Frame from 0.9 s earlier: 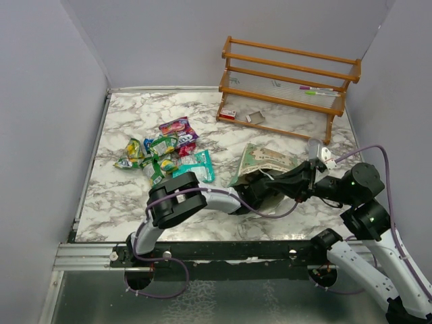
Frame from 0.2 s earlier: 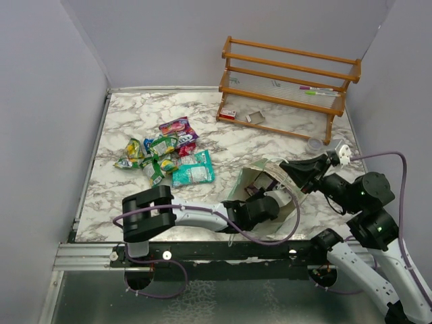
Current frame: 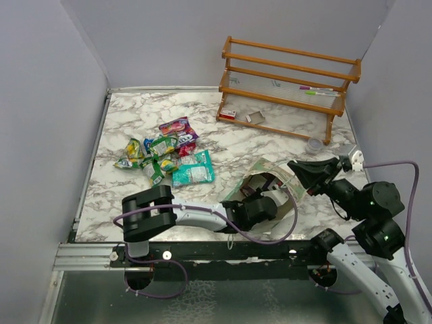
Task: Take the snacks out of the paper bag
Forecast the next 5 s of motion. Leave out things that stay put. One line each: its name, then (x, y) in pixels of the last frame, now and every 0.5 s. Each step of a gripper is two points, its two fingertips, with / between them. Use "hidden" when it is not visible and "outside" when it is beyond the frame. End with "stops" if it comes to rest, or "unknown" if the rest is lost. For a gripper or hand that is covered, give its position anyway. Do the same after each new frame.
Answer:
green paper bag: (266, 194) (278, 183) (277, 177) (263, 167) (259, 166) (255, 159) (247, 154) (259, 155) (269, 162) (267, 166) (265, 162)
purple snack packet: (265, 188) (263, 176) (260, 168) (250, 161) (264, 195) (288, 188) (258, 195) (253, 190) (252, 188) stops
robot's left gripper: (260, 195)/(260, 196) (258, 186)/(258, 186) (249, 175)/(249, 176) (238, 165)/(238, 165) (252, 181)/(253, 181) (248, 177)/(253, 182) (238, 183)/(253, 199) (241, 201)/(251, 226) (252, 196)/(255, 211) (252, 197)/(256, 216) (252, 207)/(253, 213)
robot's right gripper: (289, 160)/(290, 160) (293, 157)/(293, 157) (296, 155)/(296, 155) (296, 154)/(296, 154) (295, 148)/(295, 148) (291, 148)/(291, 148) (269, 149)/(269, 149) (260, 144)/(260, 144) stops

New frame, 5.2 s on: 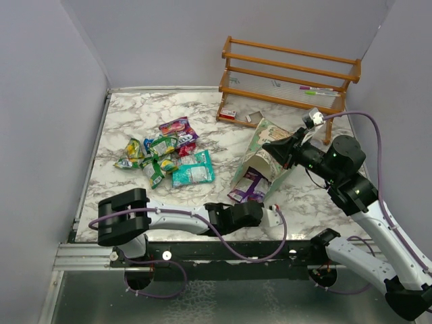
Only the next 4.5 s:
green paper bag: (264, 160) (268, 165) (276, 168) (282, 166) (273, 175) (268, 179) (276, 180) stops
purple snack packet: (250, 187) (257, 189) (260, 187) (242, 169) hidden (189, 146) (196, 149) stops
small red snack packet: (187, 148) (187, 148) (187, 148) (187, 148) hidden (196, 141) (220, 132) (240, 132) stops
robot's left gripper: (252, 208)/(253, 210) (259, 202)/(259, 203) (251, 185)/(251, 185) (212, 146)/(212, 147) (172, 135)/(172, 135) (175, 146)/(175, 146) (179, 148)/(191, 152) (176, 139)/(195, 145) (147, 102)/(178, 108) (119, 96)/(154, 99)
robot's right gripper: (264, 144)/(264, 144) (272, 139)/(273, 139) (291, 134)/(291, 134) (295, 137)/(296, 137) (282, 141)/(282, 141) (308, 125)/(308, 125) (333, 145)/(334, 146) (328, 146)/(343, 149) (352, 140)/(383, 137) (363, 138)/(396, 133)

